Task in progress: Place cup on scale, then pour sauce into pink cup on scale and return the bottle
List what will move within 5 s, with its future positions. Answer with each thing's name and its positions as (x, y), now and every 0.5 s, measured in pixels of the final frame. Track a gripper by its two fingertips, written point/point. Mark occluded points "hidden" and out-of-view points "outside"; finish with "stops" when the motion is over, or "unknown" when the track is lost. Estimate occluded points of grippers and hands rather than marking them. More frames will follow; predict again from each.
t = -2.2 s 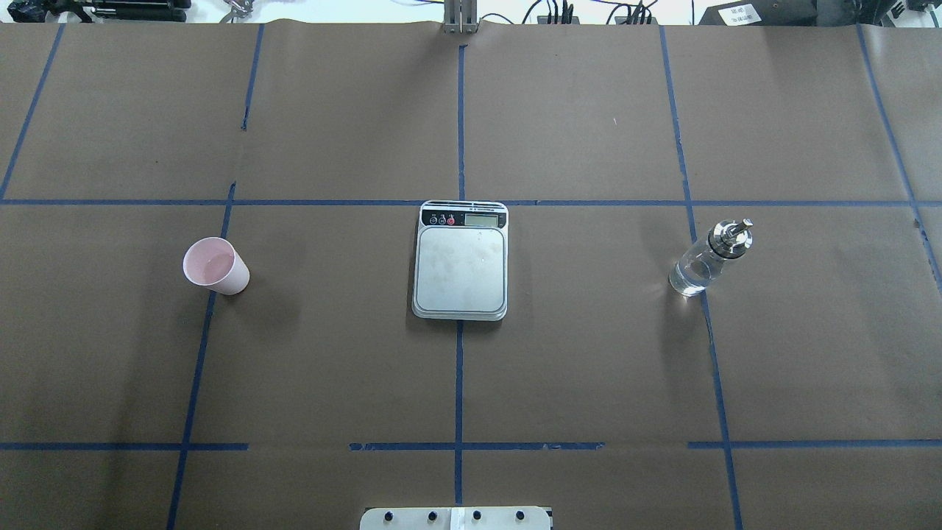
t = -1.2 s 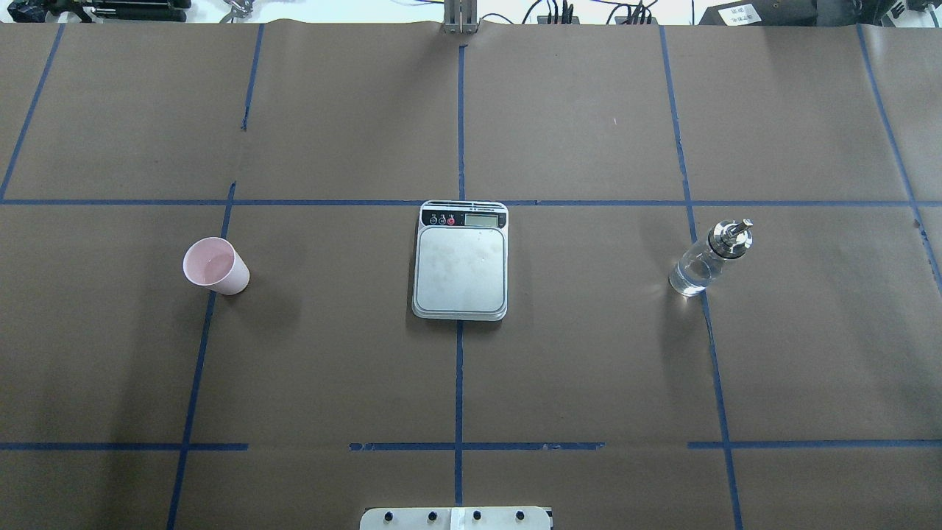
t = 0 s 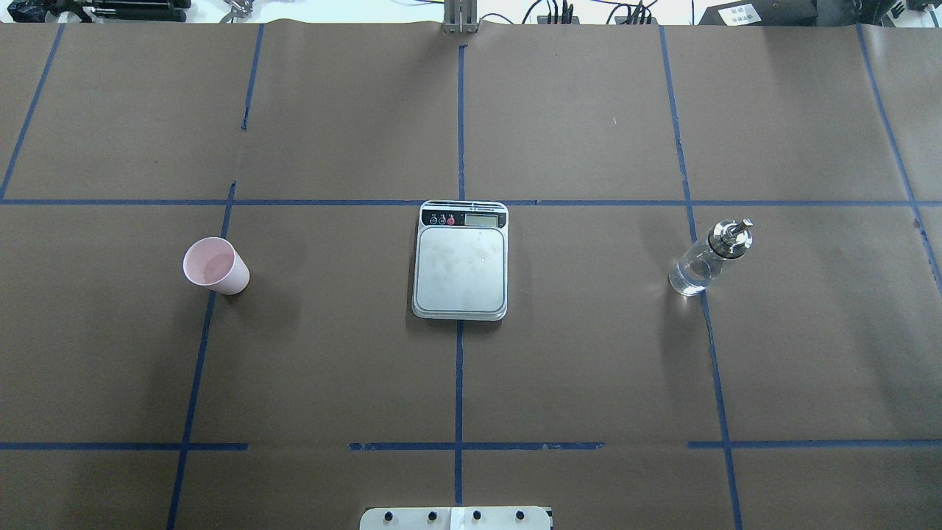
pink cup: (216, 266) (216, 266) (216, 266) (216, 266) (216, 266) (216, 266) (216, 266) (217, 266) (220, 266) (228, 264) (320, 244)
robot's left gripper: outside outside outside (58, 176)/(111, 182) (128, 230)/(162, 226) (151, 252)/(179, 249) (164, 263)/(188, 262) (172, 268)/(194, 267) (193, 268)/(198, 267) (210, 261)/(211, 260) (303, 232)/(305, 232)

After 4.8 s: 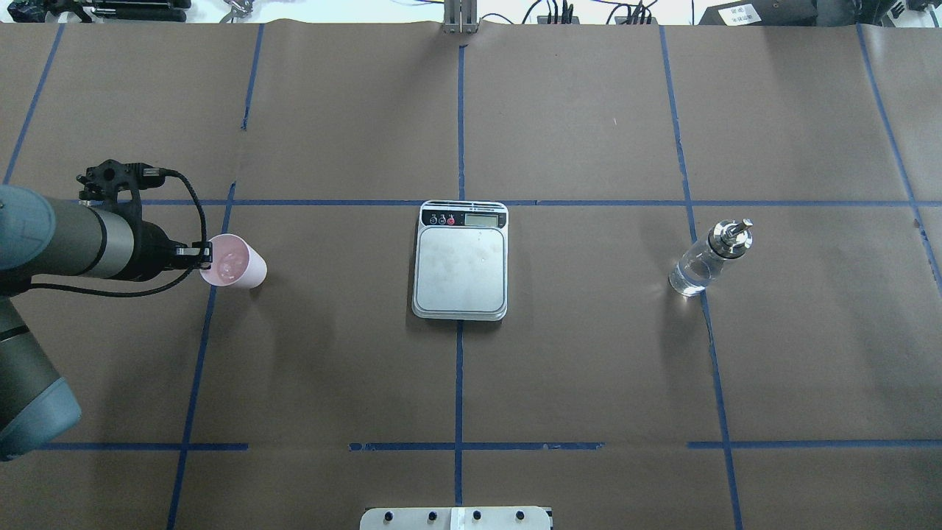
pink cup: (234, 262) (390, 233) (444, 246) (437, 261) stops
robot's left gripper: (248, 243)/(250, 243) (369, 230)/(371, 230) (418, 242)/(420, 242) (422, 251)/(428, 250) (418, 250)/(429, 249) (392, 248)/(426, 248) (242, 199)/(305, 216) outside/(59, 135) outside outside outside
robot's right gripper: outside outside outside outside outside outside outside (855, 190)/(909, 192) (742, 248)/(805, 257) (703, 285)/(767, 287) (685, 284)/(745, 284)

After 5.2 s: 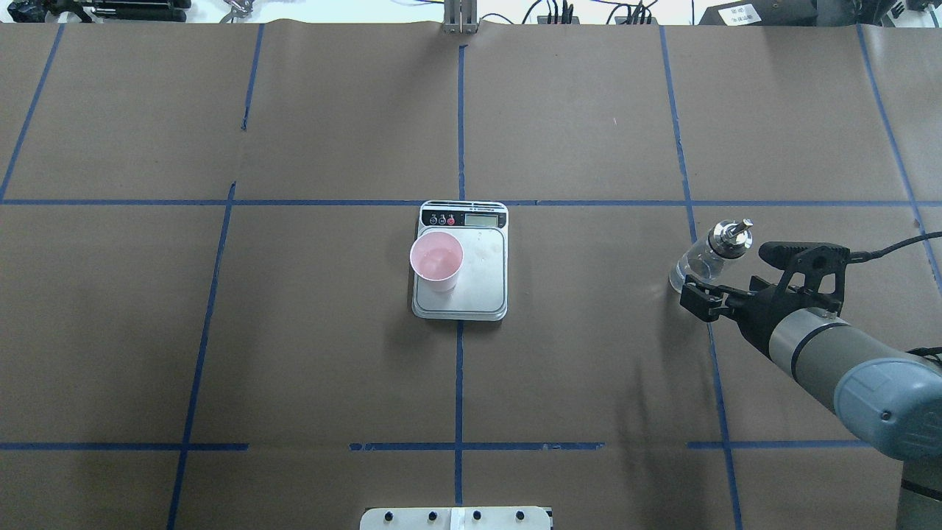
clear glass bottle with metal spout: (708, 261) (708, 261) (708, 261) (708, 260) (708, 259) (706, 253) (701, 244) (652, 232) (616, 229) (587, 229) (558, 230)
robot's right gripper: (688, 281)/(747, 281) (681, 282)/(739, 281) (684, 281)/(742, 278) (685, 271)/(743, 269) (677, 260)/(734, 259) (669, 251)/(724, 251) (678, 236)/(718, 237) (642, 217)/(683, 217) (558, 222)/(602, 218) (549, 226)/(592, 213) (546, 228)/(582, 204)

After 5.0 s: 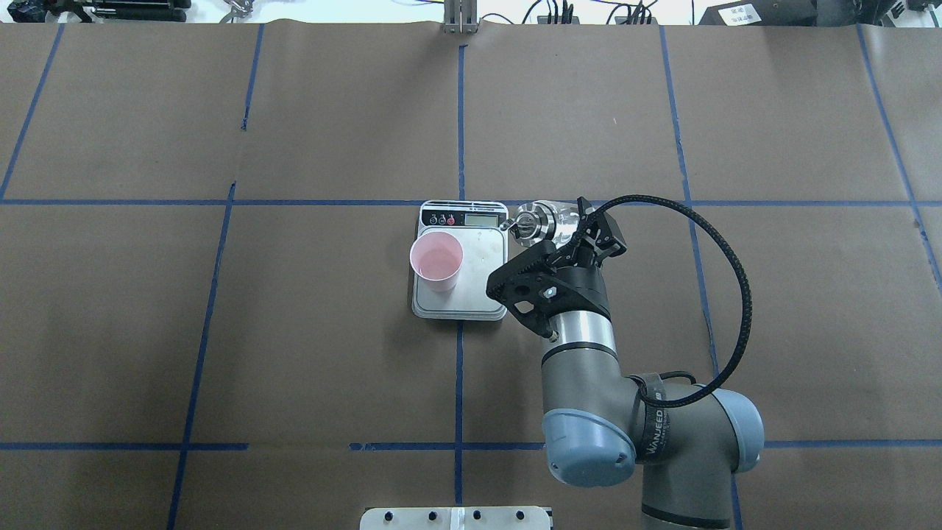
clear glass bottle with metal spout: (556, 230) (556, 226) (560, 212) (554, 198) (548, 182) (544, 172) stops
robot's right gripper: (546, 227)/(582, 203) (546, 224)/(581, 199) (552, 212)/(583, 186) (547, 196)/(573, 171) (542, 177)/(565, 155) (541, 167)/(562, 147) (539, 166)/(556, 147) stops

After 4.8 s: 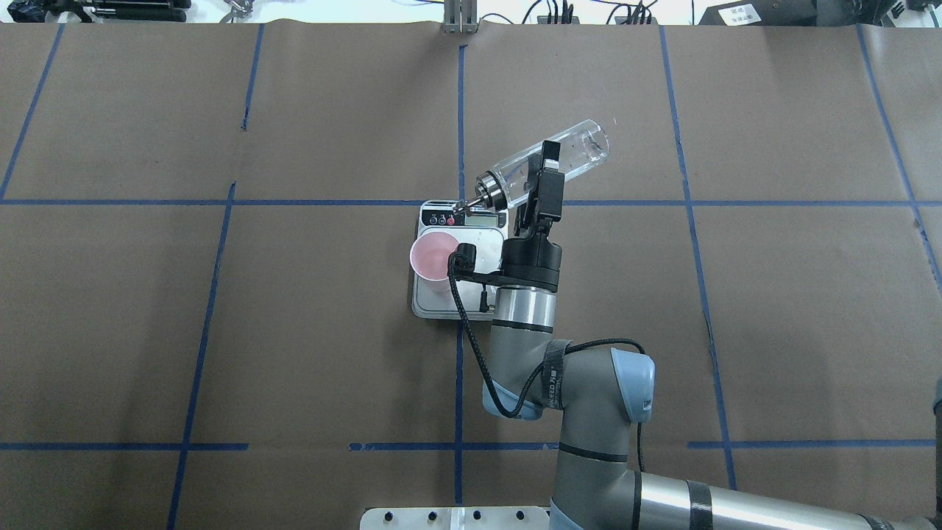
clear glass bottle with metal spout: (540, 165) (540, 168) (540, 168) (540, 168) (540, 168) (541, 170) (543, 172) (535, 188) (517, 217) (499, 247) (498, 275)
robot's right gripper: (539, 159)/(551, 144) (540, 159)/(550, 147) (540, 159)/(549, 147) (540, 159)/(549, 147) (539, 159)/(549, 146) (539, 158)/(548, 146) (540, 158)/(551, 147) (537, 176)/(555, 164) (511, 213)/(539, 199) (479, 243)/(516, 228) (483, 267)/(522, 252)

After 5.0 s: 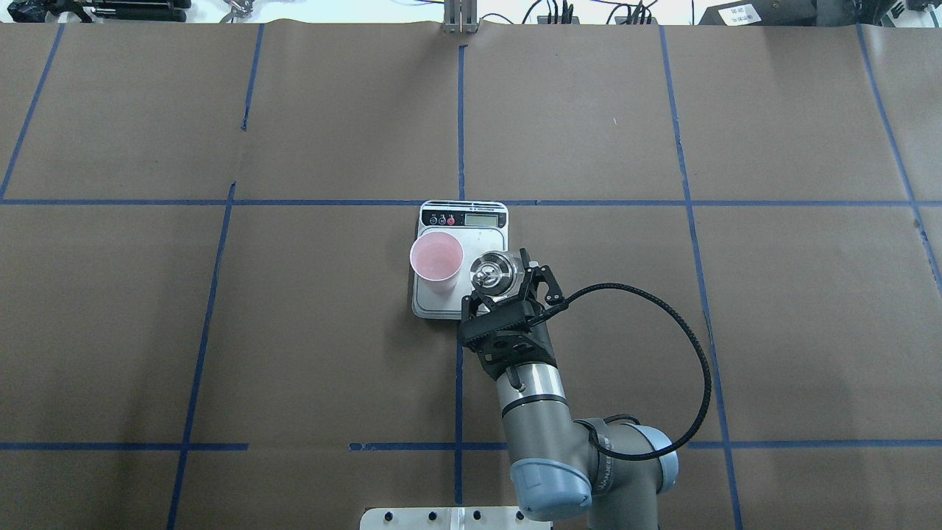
clear glass bottle with metal spout: (499, 277) (542, 265) (607, 245) (661, 239) (682, 237) (689, 240) stops
robot's right gripper: (486, 268)/(524, 253) (521, 251)/(562, 241) (608, 232)/(648, 226) (644, 234)/(683, 229) (656, 232)/(695, 230) (666, 234)/(705, 233) (670, 235)/(709, 234) (670, 235)/(709, 235) (664, 238)/(720, 237) (662, 236)/(718, 235) (660, 231)/(717, 230)

